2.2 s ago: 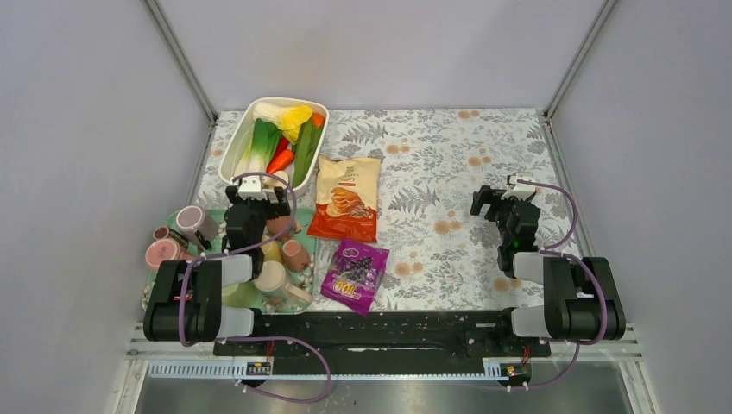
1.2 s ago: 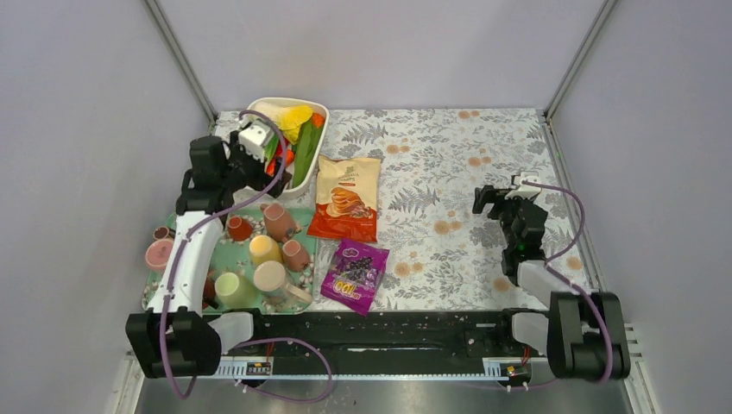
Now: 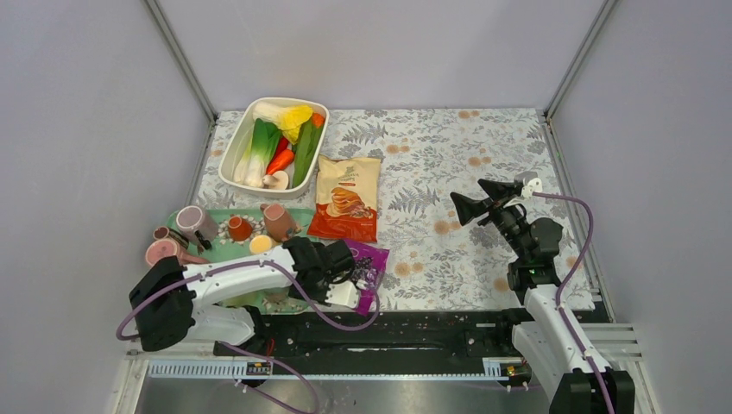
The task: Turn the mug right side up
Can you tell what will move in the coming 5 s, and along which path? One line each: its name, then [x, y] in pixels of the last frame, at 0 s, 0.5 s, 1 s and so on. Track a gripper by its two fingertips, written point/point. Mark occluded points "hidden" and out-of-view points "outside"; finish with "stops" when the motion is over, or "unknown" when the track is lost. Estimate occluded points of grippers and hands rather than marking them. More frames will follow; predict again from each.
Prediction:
tall cream patterned mug: [278, 284] [283, 273] [296, 249] [313, 225] [325, 224] [414, 203] [528, 175] [546, 189] [547, 186] stops
robot's left gripper: [302, 281]/[299, 292] [305, 284]/[304, 289] [317, 245]/[319, 251] [333, 201]/[337, 206] [343, 194]/[347, 199] [298, 161]/[328, 187] [293, 201]/[313, 231] [293, 224]/[306, 254] [293, 218]/[307, 248] [290, 220]/[299, 250] [299, 233]/[303, 252]
robot's right gripper: [452, 192]/[478, 179] [451, 192]/[476, 179] [425, 203]/[445, 189] [367, 228]/[376, 213] [337, 224]/[337, 223] [413, 174]/[416, 173] [522, 163]/[525, 164] [531, 181]/[535, 182] [521, 165]/[552, 173] [494, 148]/[528, 151] [481, 150]/[515, 151]

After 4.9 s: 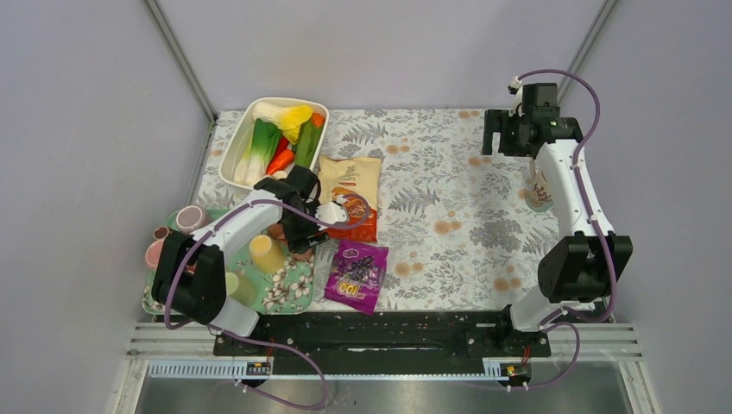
small salmon pink mug: [299, 245] hidden hidden hidden [331, 189] [336, 187] [400, 161] [490, 172] [500, 190] stops
robot's left gripper: [299, 233]/[303, 252] [297, 236]/[302, 261] [297, 238]/[302, 257] [303, 216]/[313, 234] [319, 181]/[331, 201] [328, 180]/[338, 199] [310, 171]/[330, 200] [284, 197]/[306, 224] [275, 208]/[291, 235] [274, 199]/[293, 226] [260, 191]/[285, 211]
robot's right gripper: [483, 150]/[517, 152] [466, 154]/[499, 152] [458, 156]/[490, 153] [393, 189]/[415, 184] [353, 188]/[366, 187] [333, 188]/[334, 189] [388, 163]/[388, 164] [479, 168]/[480, 168] [489, 186]/[491, 186] [486, 187]/[495, 187] [477, 181]/[504, 181]

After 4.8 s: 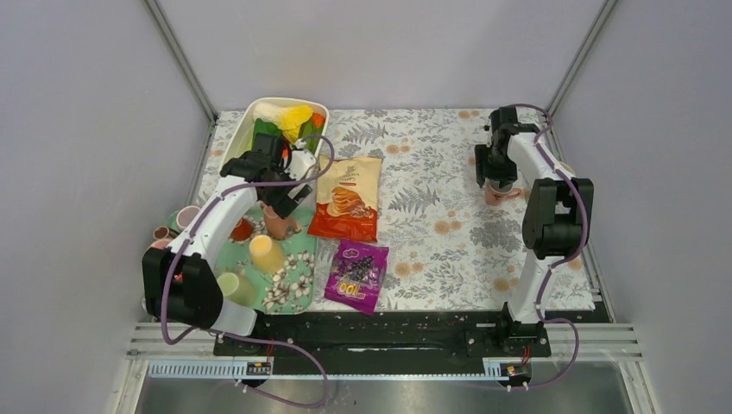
large salmon pink mug: [278, 220] [278, 220] [282, 229] [287, 238] [286, 245] [292, 251] [291, 250] [294, 234] [315, 206] [333, 196] hidden
robot's left gripper: [263, 188]/[287, 211] [268, 204]/[287, 218] [294, 221]/[303, 233] [281, 205]/[301, 220] [280, 222]/[291, 229] [304, 237]/[314, 247] [304, 241]/[305, 244] [307, 223]/[309, 226] [323, 175]/[325, 178] [335, 170]/[337, 172] [291, 156]/[321, 177]
robot's right gripper: [481, 186]/[500, 185] [471, 176]/[499, 174] [468, 169]/[497, 167] [466, 168]/[496, 165] [466, 168]/[495, 165] [466, 168]/[495, 165] [465, 169]/[494, 166] [421, 179]/[446, 171] [351, 213]/[364, 196] [331, 211]/[331, 209] [421, 163]/[424, 163]

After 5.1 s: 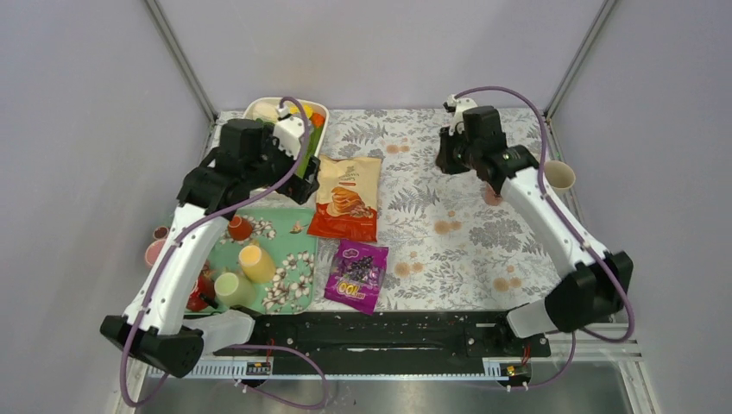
yellow mug: [257, 263] [257, 263] [257, 263] [258, 264] [261, 266] [287, 257] [296, 257] [293, 253] [293, 253] [280, 261] [287, 230]
robot's left gripper: [290, 164]/[319, 185] [269, 209]/[294, 232] [260, 231]/[284, 253] [242, 239]/[269, 259] [247, 257]/[264, 270] [275, 242]/[287, 261] [287, 231]/[300, 258] [286, 218]/[310, 228] [290, 234]/[308, 245] [294, 250]/[297, 252] [298, 211]/[301, 213]
robot's right gripper: [436, 162]/[439, 161] [463, 179]/[466, 179] [460, 187]/[463, 186] [451, 176]/[481, 170] [445, 173]/[476, 165] [441, 173]/[472, 165] [439, 175]/[470, 166] [440, 177]/[471, 168] [441, 176]/[472, 167] [441, 176]/[472, 167] [387, 213]/[410, 198]

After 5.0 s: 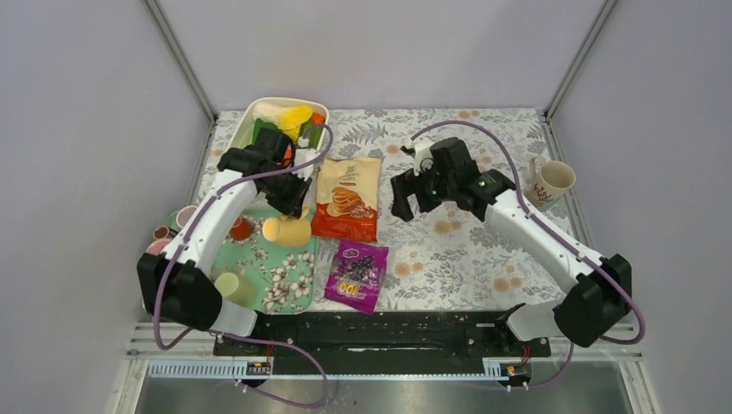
yellow mug: [287, 230] [309, 197] [327, 200] hidden hidden hidden [478, 216] stops
robot's left gripper: [297, 213]/[301, 215] [313, 175]/[316, 177] [328, 178]/[331, 181] [291, 166]/[320, 184] [262, 207]/[289, 229] [243, 221]/[269, 243] [210, 228]/[235, 243] [188, 223]/[205, 223] [190, 234]/[206, 233] [199, 241]/[209, 239] [204, 241]/[208, 240]
robot's right gripper: [390, 212]/[414, 197] [332, 216]/[342, 204] [324, 210]/[324, 208] [406, 191]/[408, 190] [460, 223]/[463, 222] [454, 222]/[480, 217] [452, 213]/[482, 207] [451, 213]/[481, 207] stops

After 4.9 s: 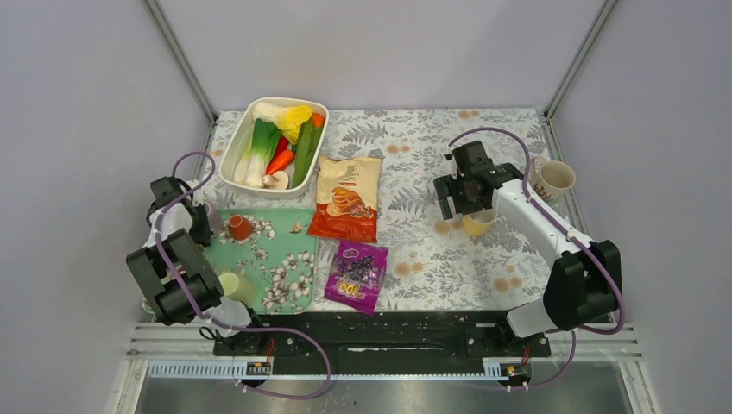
lilac mug with black handle: [202, 221] [219, 212] [255, 183] [308, 171] [347, 169] [432, 168] [506, 205] [524, 227] stops
robot's left gripper: [203, 240]/[207, 240] [211, 231]/[215, 230] [238, 209]/[242, 209] [300, 189]/[303, 190] [322, 199]/[324, 201] [278, 193]/[305, 211] [241, 209]/[270, 223] [230, 224]/[259, 238] [222, 230]/[251, 242] [222, 231]/[252, 236] [219, 219]/[247, 222]
robot's right gripper: [446, 215]/[476, 208] [422, 213]/[450, 203] [356, 209]/[374, 200] [330, 188]/[338, 185] [330, 179]/[329, 179] [418, 166]/[421, 166] [518, 211]/[522, 212] [505, 228]/[508, 229] [498, 219]/[518, 222] [493, 204]/[519, 207] [480, 206]/[506, 208]

